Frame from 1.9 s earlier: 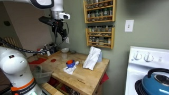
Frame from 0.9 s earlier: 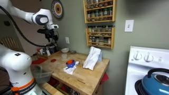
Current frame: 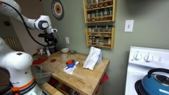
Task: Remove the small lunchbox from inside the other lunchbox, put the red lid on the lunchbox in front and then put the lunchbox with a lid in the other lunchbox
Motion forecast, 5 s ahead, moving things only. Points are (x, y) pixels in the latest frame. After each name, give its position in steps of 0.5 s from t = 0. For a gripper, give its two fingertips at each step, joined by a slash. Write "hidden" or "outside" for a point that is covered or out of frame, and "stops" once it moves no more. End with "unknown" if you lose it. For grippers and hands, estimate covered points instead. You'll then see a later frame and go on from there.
clear plastic lunchbox: (64, 56) (64, 56) (64, 56) (65, 55) (65, 54) (65, 53) (65, 51) (62, 54) (60, 59) (59, 62) (59, 62)
gripper: (56, 46)/(49, 45) (59, 50)/(53, 50) (63, 52)/(57, 53) (64, 54)/(61, 54) (63, 54)/(63, 54) (64, 52)/(64, 52) (64, 49)/(64, 49) (61, 51)/(61, 51) (57, 59)/(57, 59) (58, 59)/(57, 59) (57, 57)/(53, 55)

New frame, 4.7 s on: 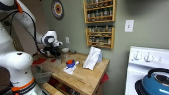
round red lid: (53, 61) (53, 61) (53, 61) (53, 61) (53, 61) (53, 61) (53, 60) (56, 58) (59, 55) (63, 52) (64, 53)
gripper: (59, 59)/(56, 58) (55, 56)/(50, 54) (53, 56)/(48, 55) (53, 57)/(48, 56) (54, 60)/(49, 59) (55, 61)/(50, 60) (55, 61)/(52, 60) (57, 57)/(54, 57) (61, 52)/(57, 52) (65, 52)/(61, 53) (67, 54)/(63, 54)

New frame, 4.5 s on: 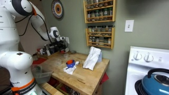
clear plastic lunchbox: (66, 56) (66, 56) (66, 56) (66, 56) (66, 56) (66, 56) (66, 56) (66, 56) (66, 56) (63, 54) (57, 56)
round red lid: (63, 52) (64, 53) (65, 53) (65, 54) (65, 54) (65, 54) (65, 54) (65, 54) (65, 54) (62, 52) (56, 53)
gripper: (65, 52)/(61, 52) (67, 54)/(63, 54) (68, 54)/(64, 55) (68, 54)/(64, 55) (68, 54)/(64, 55) (69, 54)/(63, 55) (69, 54)/(63, 55) (68, 55)/(64, 56) (68, 55)/(63, 56) (65, 53)/(60, 54) (59, 54)/(54, 54)

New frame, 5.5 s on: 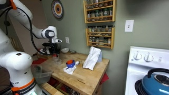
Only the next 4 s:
clear plastic lunchbox: (59, 62) (59, 62) (59, 62) (60, 61) (61, 60) (61, 59) stops
clear plastic lunchbox: (56, 58) (57, 58) (58, 59) (59, 59) (60, 59) stops
round red lid: (55, 55) (56, 55) (57, 56) (58, 57) (60, 57) stops
gripper: (58, 57)/(53, 56) (59, 57)/(55, 57) (59, 58)/(55, 58) (60, 60)/(56, 59) (62, 58)/(58, 57) (63, 58)/(59, 57) (64, 55)/(59, 54) (62, 51)/(56, 51) (59, 45)/(53, 45)

